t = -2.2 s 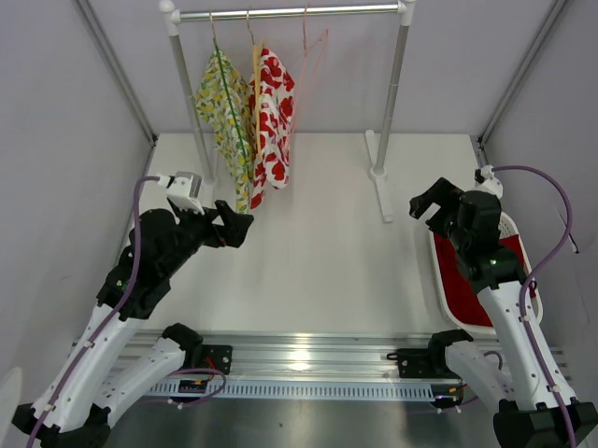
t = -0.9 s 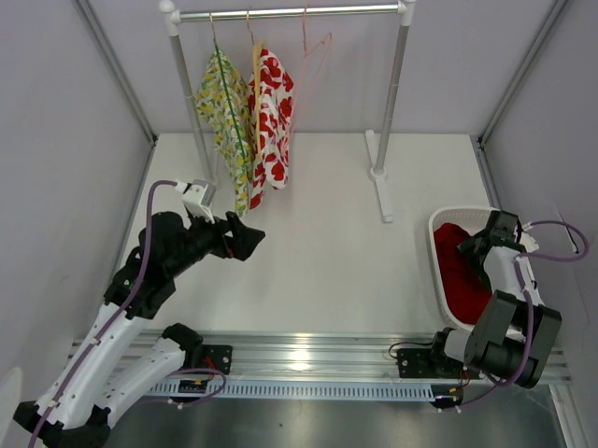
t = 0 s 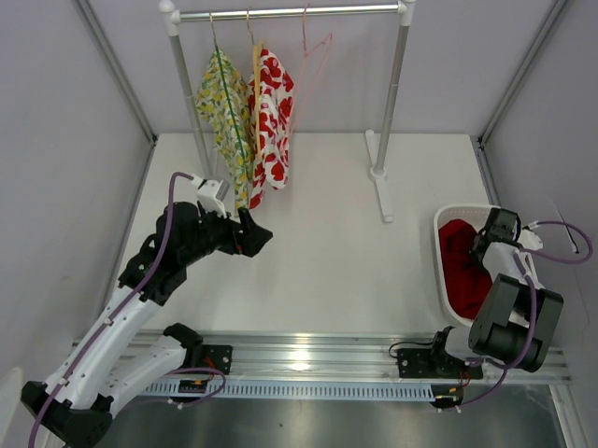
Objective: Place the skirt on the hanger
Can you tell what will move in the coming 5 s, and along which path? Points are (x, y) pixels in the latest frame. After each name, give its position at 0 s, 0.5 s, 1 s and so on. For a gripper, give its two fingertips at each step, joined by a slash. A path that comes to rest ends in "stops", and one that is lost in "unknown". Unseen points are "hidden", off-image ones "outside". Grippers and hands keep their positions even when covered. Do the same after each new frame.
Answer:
red skirt: (478, 267) (478, 241) (431, 187) (354, 218) (319, 276) (319, 277) (319, 277) (316, 277) (304, 256) (304, 241) (306, 247)
robot's left gripper: (244, 226)/(271, 233) (243, 226)/(270, 233) (239, 224)/(267, 231) (234, 224)/(263, 230) (243, 235)/(269, 239) (282, 253)/(307, 260) (315, 229)/(346, 235) (318, 247)/(322, 248) (291, 214)/(291, 214) (289, 224)/(304, 225) (302, 261)/(325, 269)
robot's right gripper: (482, 262)/(482, 262) (508, 193)/(508, 193) (461, 108)/(461, 108) (357, 176)/(357, 176) (298, 276)/(322, 266) (365, 207)/(392, 212) (354, 198)/(374, 206) (347, 216)/(347, 216) (364, 188)/(364, 188) (378, 223)/(378, 223) (369, 245)/(369, 245)

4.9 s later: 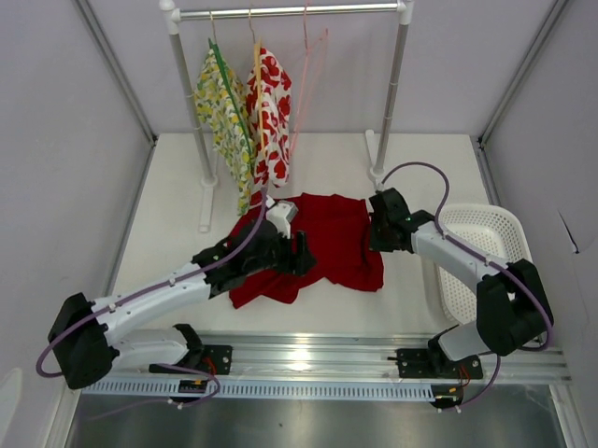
red skirt: (307, 247) (303, 246) (304, 248) (306, 251) (298, 255) stops
robot's left gripper: (295, 254)/(315, 261) (318, 259)/(344, 266) (340, 252)/(354, 254) (300, 248)/(300, 248) (264, 269)/(264, 269) (265, 274)/(282, 274) (269, 237)/(290, 242) (280, 124)/(308, 126) (303, 60)/(334, 57) (298, 57)/(328, 53) (302, 59)/(308, 59)
robot's right gripper: (373, 246)/(373, 246) (368, 235)/(368, 235) (372, 241)/(372, 241) (395, 231)/(395, 231) (374, 257)/(374, 257) (363, 257)/(374, 258) (362, 234)/(387, 238) (363, 219)/(388, 223) (365, 216)/(389, 221) (367, 212)/(391, 217) (370, 212)/(392, 216)

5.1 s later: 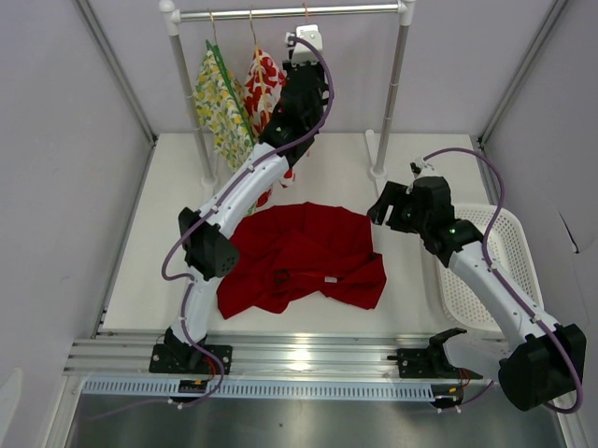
pink wire hanger: (307, 78) (306, 75) (303, 74) (303, 86) (298, 128) (291, 229) (284, 271) (288, 289) (293, 294) stops
robot's left gripper: (303, 59)/(307, 59) (305, 54)/(305, 54) (301, 41)/(301, 41) (306, 71)/(306, 71) (302, 99)/(302, 99) (301, 217)/(301, 217) (288, 258)/(288, 258) (295, 275)/(295, 275) (304, 284)/(304, 284) stops
robot's right gripper: (370, 211)/(392, 216) (370, 211)/(391, 215) (371, 209)/(391, 214) (373, 209)/(394, 213) (379, 218)/(393, 220) (379, 254)/(385, 254) (380, 257)/(385, 257) (378, 247)/(383, 247) (370, 250)/(376, 250) (367, 256)/(372, 256) (368, 258)/(372, 258)

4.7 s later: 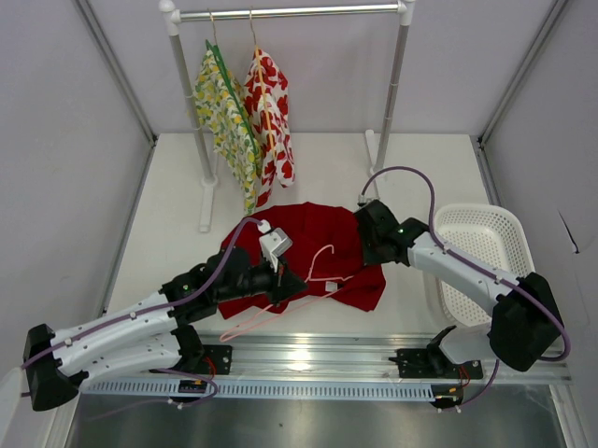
pink wire hanger: (296, 295) (298, 293) (299, 293) (299, 292) (298, 290) (296, 288) (296, 285) (297, 285) (298, 285) (300, 284) (296, 279)
robot's left gripper: (307, 285)/(307, 285) (309, 284)/(309, 284) (310, 283)/(310, 283) (311, 282)/(311, 282) (310, 281)/(310, 281) (307, 276)/(307, 276) (298, 263)/(298, 263) (301, 265)/(301, 265) (306, 273)/(306, 273) (307, 273)/(307, 273) (302, 266)/(302, 266)
robot's right gripper: (367, 258)/(372, 258) (369, 262)/(375, 261) (368, 260)/(390, 259) (374, 260)/(392, 261) (381, 264)/(381, 264) (371, 254)/(371, 254) (367, 246)/(367, 246) (365, 247)/(365, 247) (372, 260)/(385, 263) (375, 273)/(391, 277) (377, 275)/(377, 275)

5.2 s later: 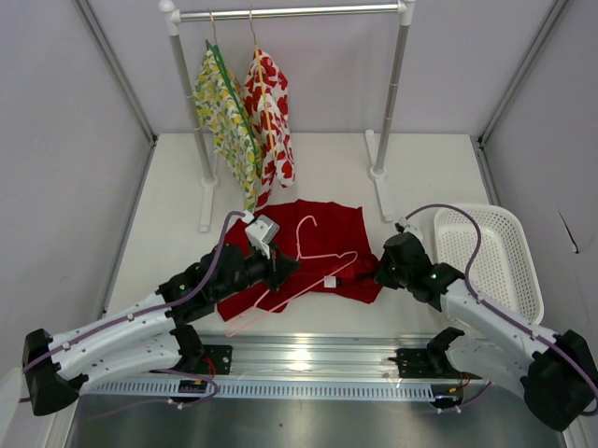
pink wire hanger: (294, 277) (287, 268) (285, 269) (282, 268) (282, 268) (281, 269) (277, 271) (275, 272) (275, 272) (277, 271) (279, 270)
robot's left gripper: (299, 262)/(299, 262) (289, 250)/(289, 250) (288, 252)/(288, 252) (284, 250)/(284, 250) (283, 250)/(283, 250) (283, 252)/(283, 252) (278, 253)/(278, 253) (275, 254)/(275, 254) (276, 254)/(276, 254) stops
robot's right gripper: (372, 274)/(372, 274) (350, 248)/(350, 248) (347, 243)/(347, 243) (346, 235)/(346, 235) (349, 239)/(349, 239) (353, 239)/(353, 239) (358, 235)/(358, 235) stops

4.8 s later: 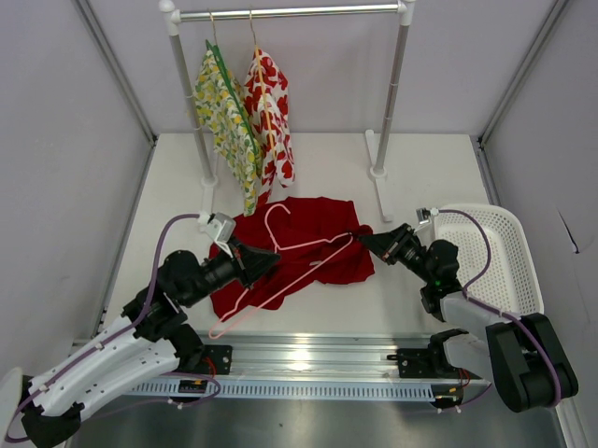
pink wire hanger: (278, 271) (280, 270) (282, 272) (285, 278) stops
robot's left gripper: (280, 254)/(280, 254) (281, 254)/(281, 254) (282, 253)/(282, 253) (287, 263)/(287, 263) stops
robot's right gripper: (359, 236)/(359, 236) (360, 236)/(360, 236) (361, 237)/(361, 237) (367, 251)/(367, 251) (371, 266)/(380, 270) (355, 262)/(364, 263) (359, 261)/(364, 262) (369, 273)/(377, 275) (362, 273)/(372, 275) (357, 266)/(366, 269) (356, 265)/(363, 267)

